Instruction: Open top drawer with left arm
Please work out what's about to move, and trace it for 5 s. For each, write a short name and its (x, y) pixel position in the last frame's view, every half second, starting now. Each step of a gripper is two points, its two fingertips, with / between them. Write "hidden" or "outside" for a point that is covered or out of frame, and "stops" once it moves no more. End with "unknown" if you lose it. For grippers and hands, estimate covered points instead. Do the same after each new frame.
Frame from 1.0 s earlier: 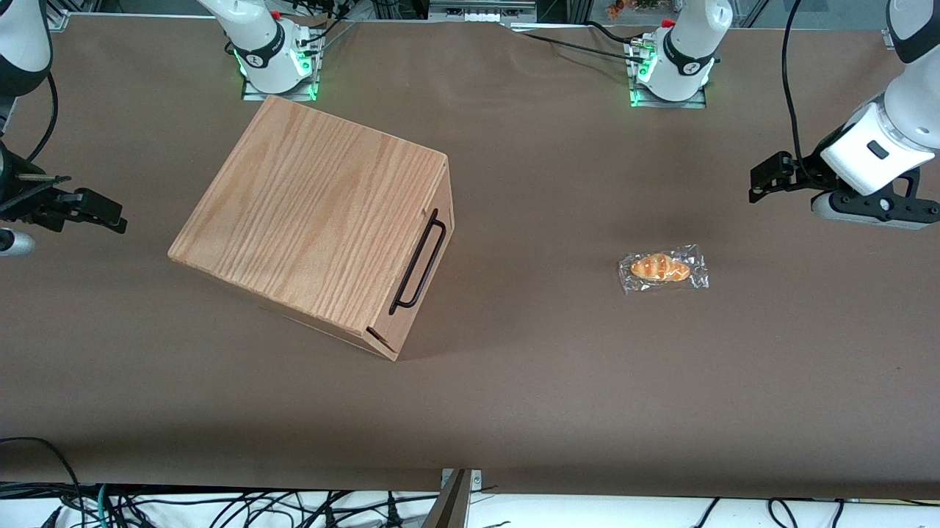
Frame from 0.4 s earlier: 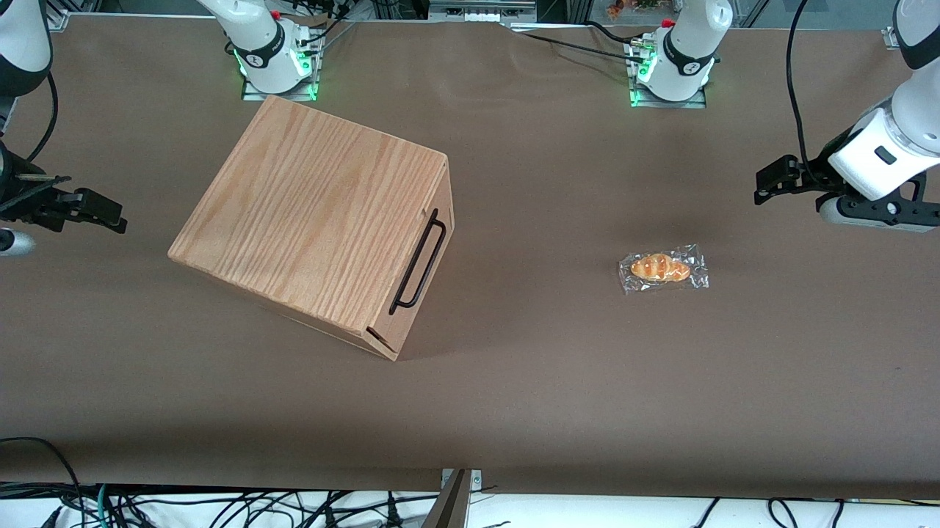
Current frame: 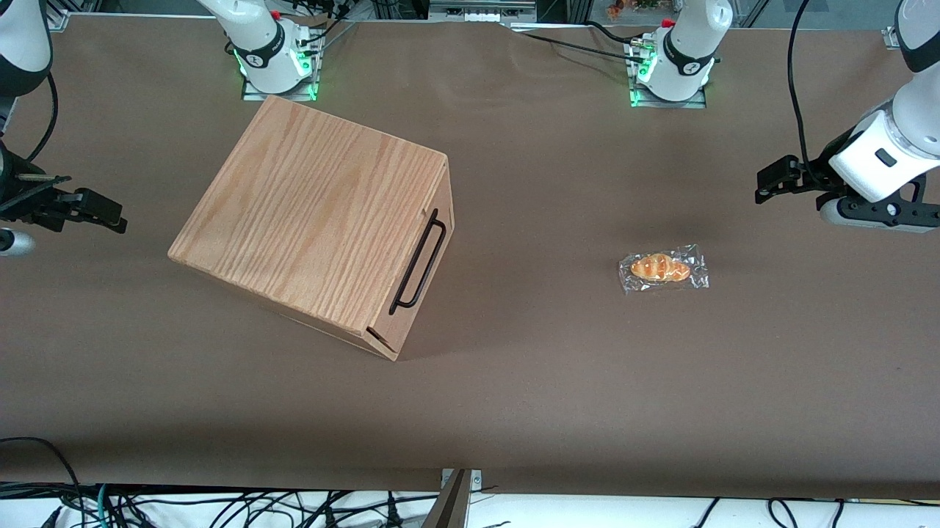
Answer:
wooden top drawer with black handle: (332, 229) (332, 229) (332, 229) (332, 229) (332, 229) (332, 229) (332, 229) (332, 229) (339, 231) (352, 236) (381, 246)
gripper: (759, 198)/(816, 204) (758, 201)/(815, 206) (741, 198)/(798, 205) (613, 213)/(662, 234) (506, 252)/(550, 274) (425, 250)/(468, 272) (423, 259)/(465, 280) (422, 261)/(463, 282) (423, 265)/(463, 287) (436, 273)/(476, 296) (473, 287)/(515, 309)

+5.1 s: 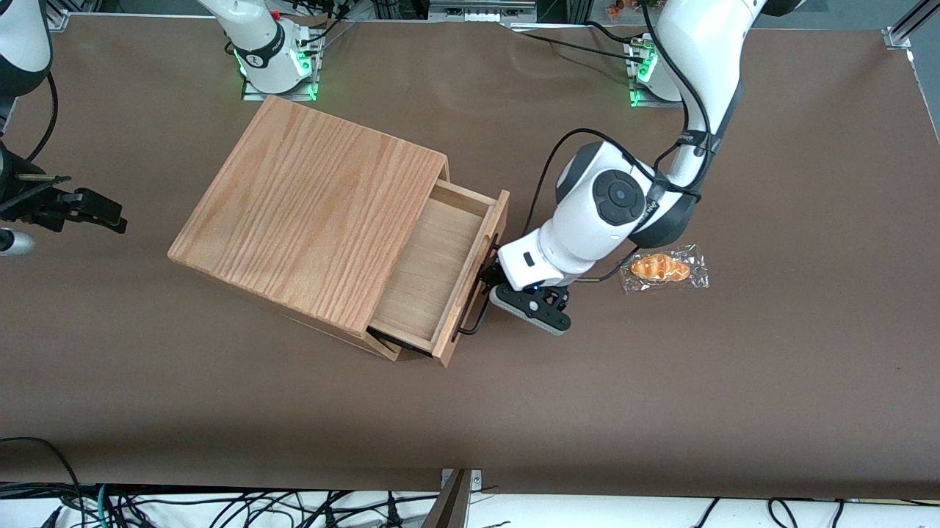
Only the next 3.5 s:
wooden top drawer with black handle: (394, 251) (412, 256) (423, 261) stops
gripper: (484, 292)/(526, 314) (504, 299)/(546, 320) (514, 301)/(556, 322) (521, 296)/(563, 315) (535, 277)/(578, 296) (647, 256)/(695, 272) (725, 222)/(786, 234) (751, 203)/(809, 209)

